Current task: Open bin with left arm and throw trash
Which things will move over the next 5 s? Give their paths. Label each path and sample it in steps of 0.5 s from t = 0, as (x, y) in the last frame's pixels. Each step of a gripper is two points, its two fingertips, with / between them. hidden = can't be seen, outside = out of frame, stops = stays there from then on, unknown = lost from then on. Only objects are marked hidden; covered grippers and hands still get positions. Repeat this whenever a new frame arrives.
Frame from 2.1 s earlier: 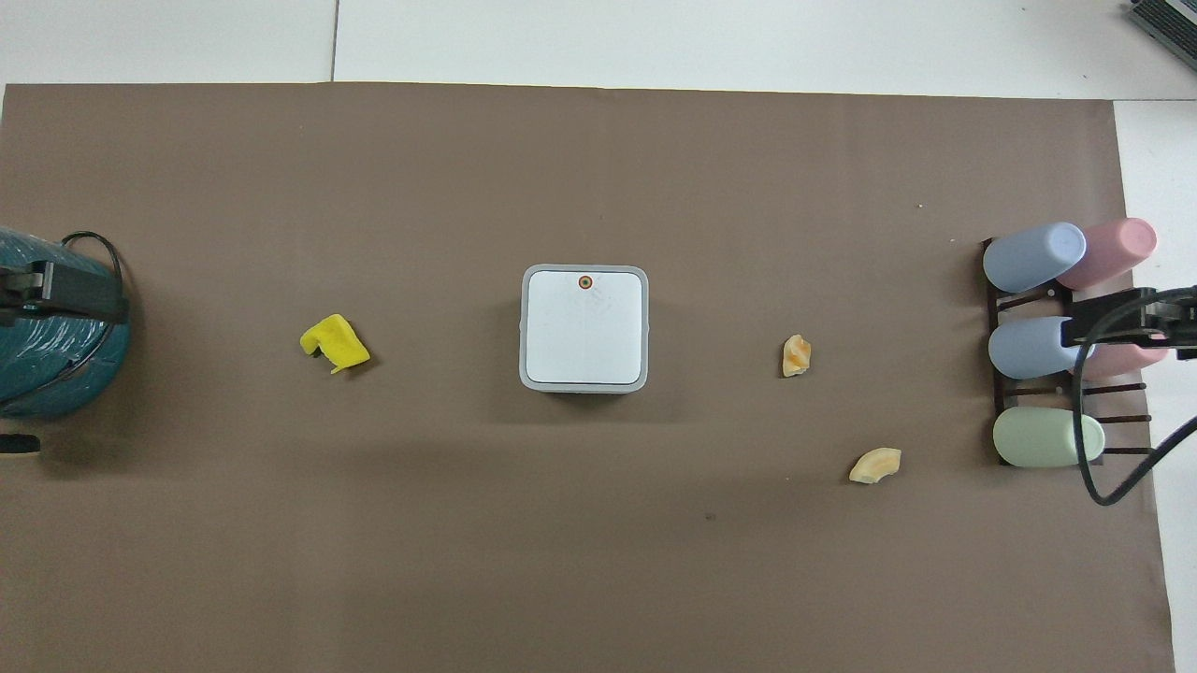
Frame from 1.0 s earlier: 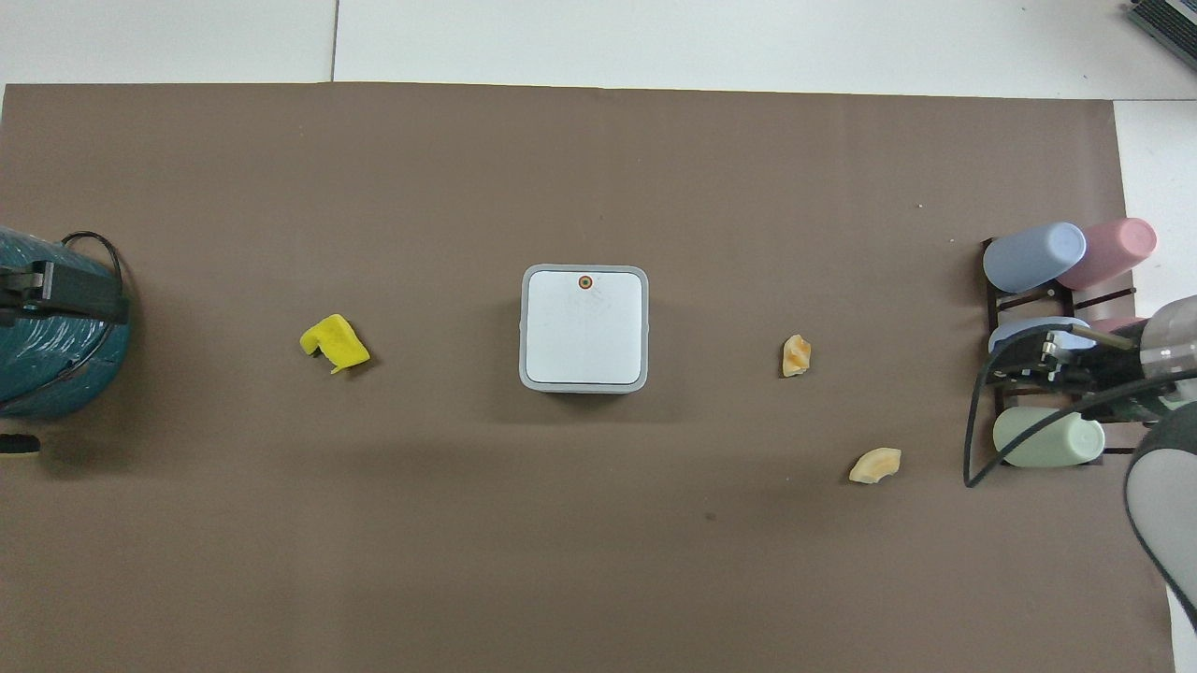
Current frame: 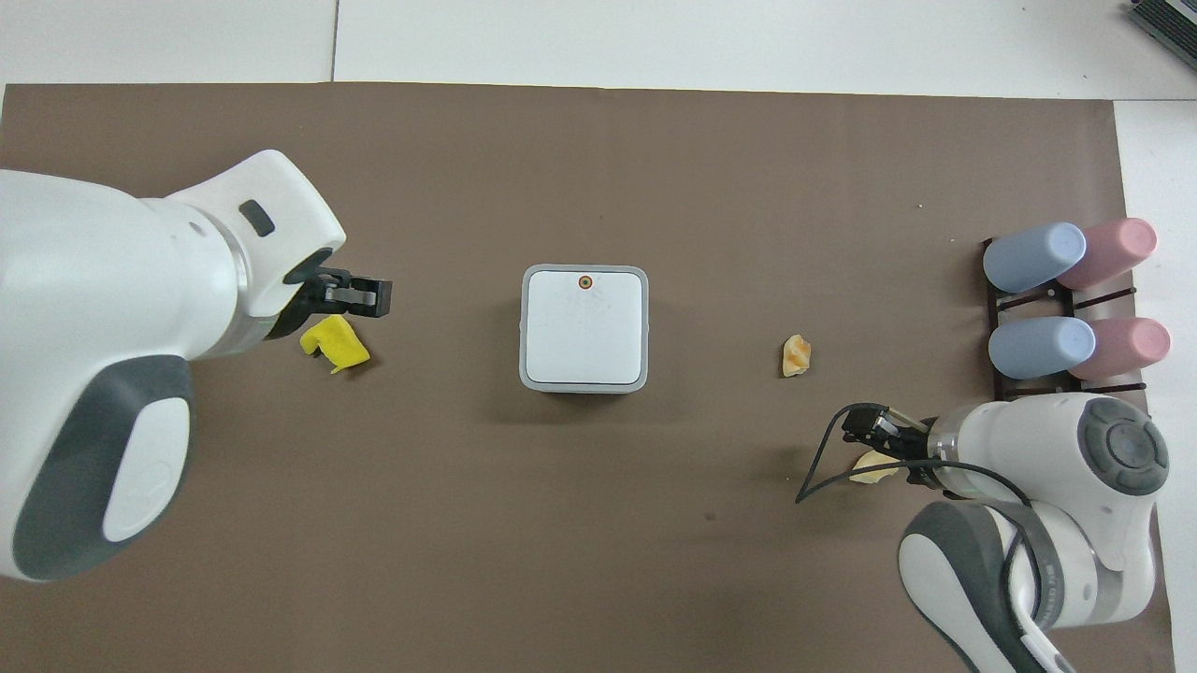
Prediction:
white bin lid: (584, 327) (584, 327) (584, 327) (584, 327) (584, 327) (584, 347) (584, 364) stops
curved pale bread scrap: (875, 466) (875, 466) (874, 467) (896, 439) (945, 392) (881, 374) (712, 321) (586, 331) (576, 325) (591, 322) (586, 336)
robot's left gripper: (378, 289)/(320, 281) (518, 268)/(517, 268) (553, 263)/(552, 263) (574, 275)/(573, 275) (588, 288)/(587, 287) (527, 332)/(526, 332) (423, 340)/(422, 340) (387, 329)/(350, 327) (378, 347)/(312, 339) (363, 349)/(339, 345) (359, 290)/(356, 289)
robot's right gripper: (909, 471)/(849, 433) (900, 473)/(843, 436) (883, 472)/(850, 455) (884, 445)/(878, 442) (944, 383)/(937, 380) (884, 365)/(878, 361) (720, 320)/(716, 314) (593, 330)/(589, 324) (586, 323)/(583, 318) (593, 329)/(570, 291) (604, 342)/(564, 276)

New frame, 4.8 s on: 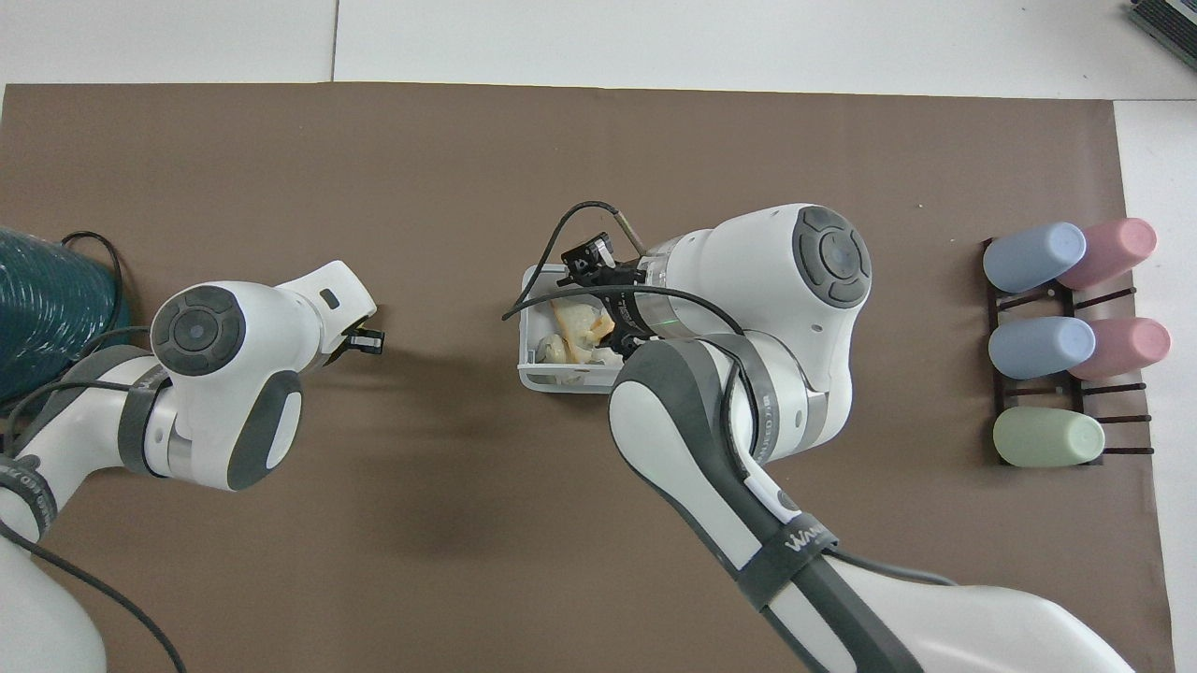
yellow peel scrap: hidden hidden hidden (572, 279) (587, 330) (580, 320) stops
curved pale bread scrap: (593, 327) (576, 349) stops
small golden bread scrap: hidden hidden hidden (795, 355) (795, 355) (795, 353) (793, 351) hidden (653, 290) (624, 296) (570, 312)
robot's left gripper: (352, 311)/(349, 310) (393, 266)/(389, 265) (495, 274)/(491, 273) (601, 304)/(580, 298) (621, 317)/(546, 298) (522, 300)/(445, 293) (343, 291)/(258, 289) (181, 267)/(76, 263) (156, 286)/(48, 283) (147, 278)/(39, 276) (122, 277)/(13, 276)
robot's right gripper: (604, 342)/(564, 277) (603, 337)/(562, 272) (753, 308)/(687, 264) (858, 333)/(788, 331) (841, 356)/(778, 355) (828, 367)/(777, 366) (799, 363)/(786, 362) (798, 334)/(795, 334) (726, 281)/(723, 278) (606, 298)/(604, 295) (590, 323)/(573, 293)

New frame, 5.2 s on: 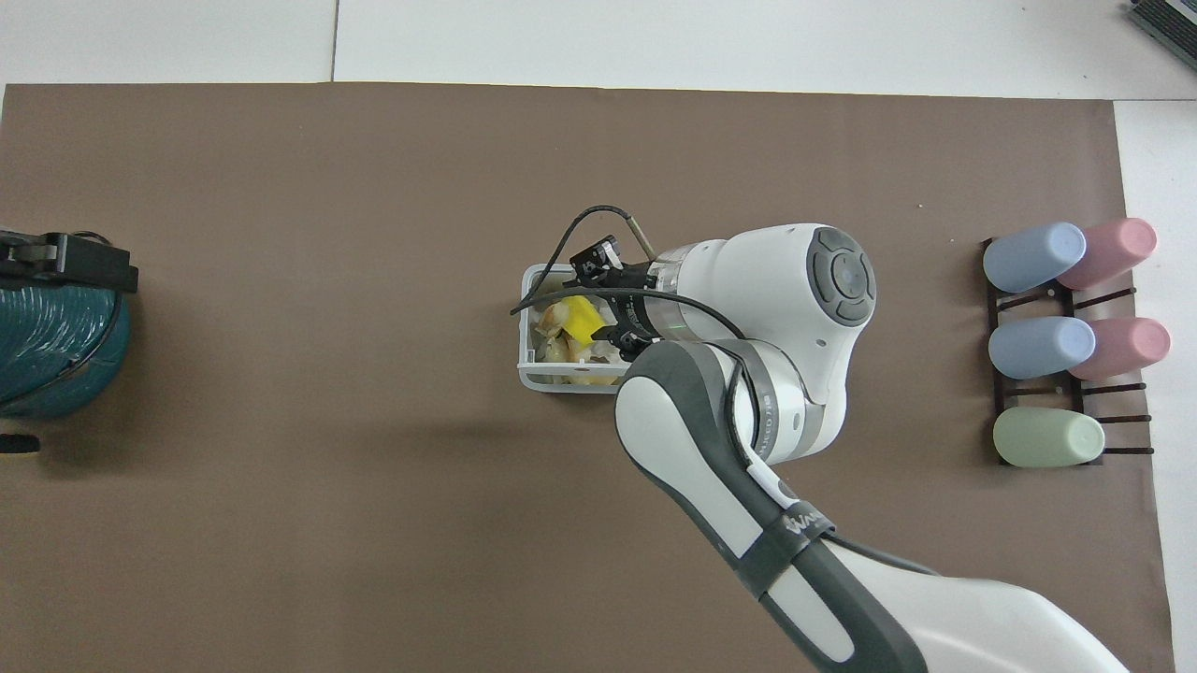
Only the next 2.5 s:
robot's right gripper: (597, 331)/(571, 284) (644, 313)/(601, 250) (839, 274)/(770, 237) (1025, 274)/(937, 256) (1187, 319)/(1078, 307) (1178, 335)/(1072, 324)

